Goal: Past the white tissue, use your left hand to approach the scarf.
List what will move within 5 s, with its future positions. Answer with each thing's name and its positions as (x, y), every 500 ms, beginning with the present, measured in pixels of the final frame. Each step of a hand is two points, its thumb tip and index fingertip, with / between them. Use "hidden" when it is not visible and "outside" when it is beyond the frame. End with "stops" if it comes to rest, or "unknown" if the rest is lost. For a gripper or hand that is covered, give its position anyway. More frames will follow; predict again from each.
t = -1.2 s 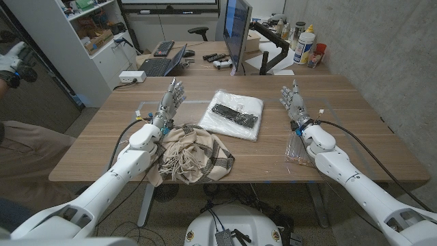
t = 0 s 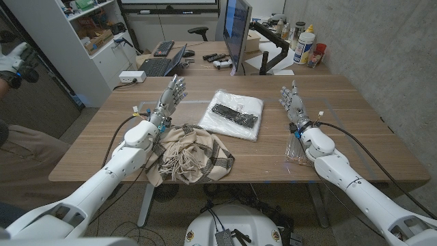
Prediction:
left robot hand: (176, 76)/(183, 78) (177, 75)/(184, 77) (178, 75)/(184, 76) (178, 76)/(182, 75) (177, 79)/(178, 76) (179, 79)/(178, 76) (181, 80)/(179, 77) (184, 83)/(180, 78) (187, 87)/(182, 80) (191, 91)/(184, 82) (195, 95)/(188, 84)

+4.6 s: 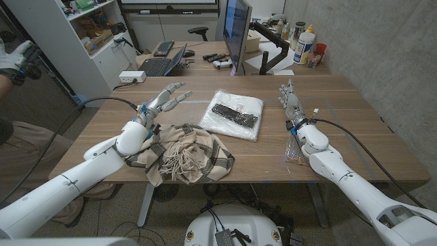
left robot hand: (191, 92)/(184, 83) (196, 96)/(189, 84) (200, 99)/(192, 87) (199, 103)/(191, 89) (197, 105)/(189, 90) (197, 107)/(189, 91) (197, 109)/(190, 93) (199, 112)/(192, 95) (199, 116)/(193, 99) (198, 118)/(193, 102) (197, 120)/(193, 104)

